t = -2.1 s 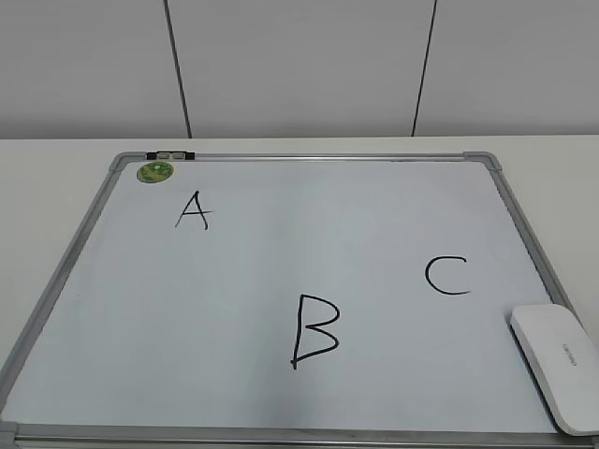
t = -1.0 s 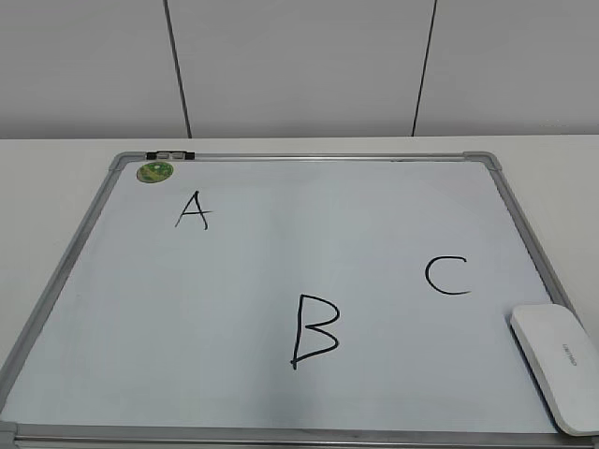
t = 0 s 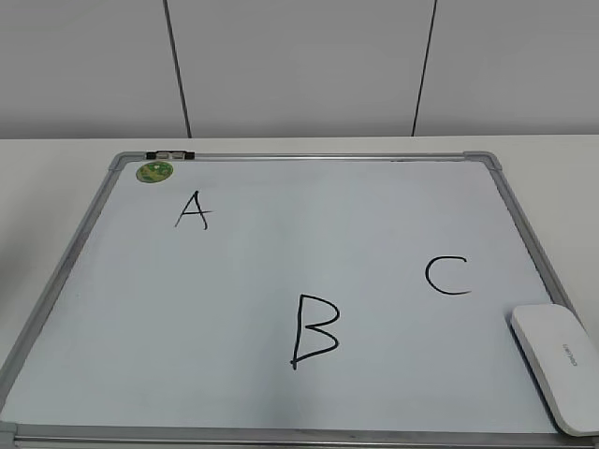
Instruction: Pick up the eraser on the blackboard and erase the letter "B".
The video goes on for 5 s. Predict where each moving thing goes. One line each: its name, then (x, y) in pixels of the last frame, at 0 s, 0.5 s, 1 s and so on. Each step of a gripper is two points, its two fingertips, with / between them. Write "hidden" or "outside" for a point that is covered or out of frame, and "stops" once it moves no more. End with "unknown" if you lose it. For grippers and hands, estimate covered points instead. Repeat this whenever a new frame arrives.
left gripper: outside outside outside (26, 233)/(67, 234) (33, 242)/(68, 243) (29, 254)/(60, 254) (40, 258)/(69, 257) (46, 260)/(69, 259) (53, 263)/(70, 263) (59, 263)/(71, 262) (59, 263)/(71, 262)

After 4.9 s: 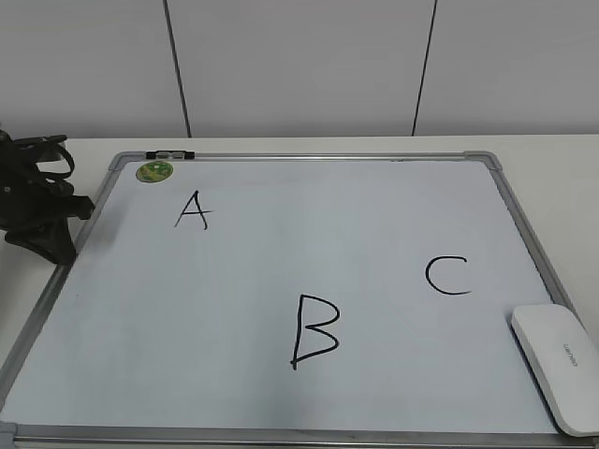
white board eraser: (563, 368) (563, 368) (563, 368) (563, 368) (563, 368) (563, 368) (563, 368) (560, 345) (527, 281) (421, 279) (373, 310)
right gripper: outside outside outside outside (552, 355)/(597, 351) (537, 368)/(597, 364) (534, 375)/(597, 368) (530, 352)/(596, 344) (497, 289)/(570, 273) (389, 292)/(445, 268) (346, 318)/(397, 291)

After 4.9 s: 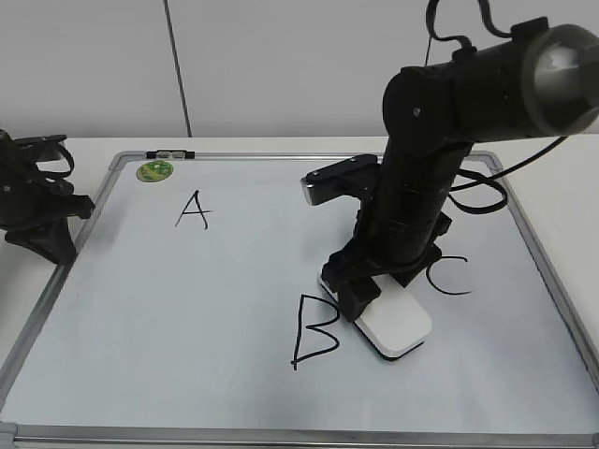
white board eraser: (375, 311) (363, 306) (357, 308) (309, 339) (255, 375) (302, 330) (359, 286) (423, 241) (488, 197) (550, 190) (552, 186)
right gripper: (348, 319)/(400, 292) (337, 313)/(386, 288) (332, 317)/(381, 291) (280, 348)/(331, 320) (229, 398)/(280, 361) (277, 347)/(325, 315) (335, 299)/(384, 271) (397, 251)/(450, 228) (459, 203)/(516, 185) (519, 191)/(585, 181) (518, 184)/(588, 179)

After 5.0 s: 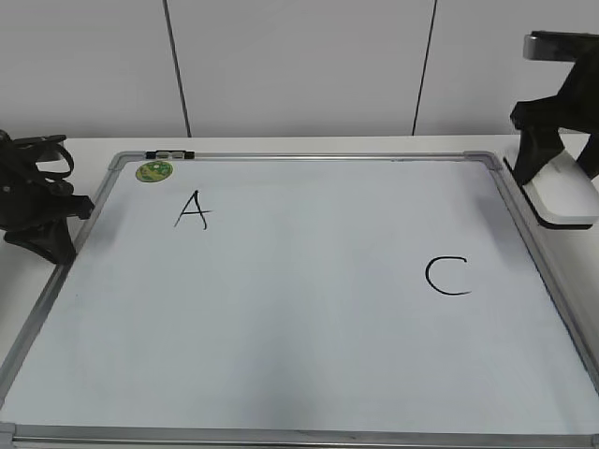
white board eraser: (552, 186) (555, 215) (543, 226) (531, 237) (520, 244) (520, 243) (517, 244) stops
left gripper: (58, 263)/(71, 262) (58, 263)/(71, 262) (58, 263)/(71, 262) (58, 263)/(71, 262) (58, 263)/(71, 262) (58, 263)/(71, 262) (58, 263)/(71, 262) (56, 256)/(74, 254) (46, 225)/(79, 222) (21, 138)/(67, 133) (0, 47)/(2, 41)
right gripper: (518, 184)/(588, 179) (521, 212)/(592, 207) (511, 223)/(578, 219) (501, 234)/(564, 231) (491, 240)/(551, 239) (491, 240)/(551, 239) (487, 241)/(548, 240) (494, 212)/(552, 212) (518, 154)/(576, 152) (552, 114)/(597, 113) (592, 55)/(597, 55)

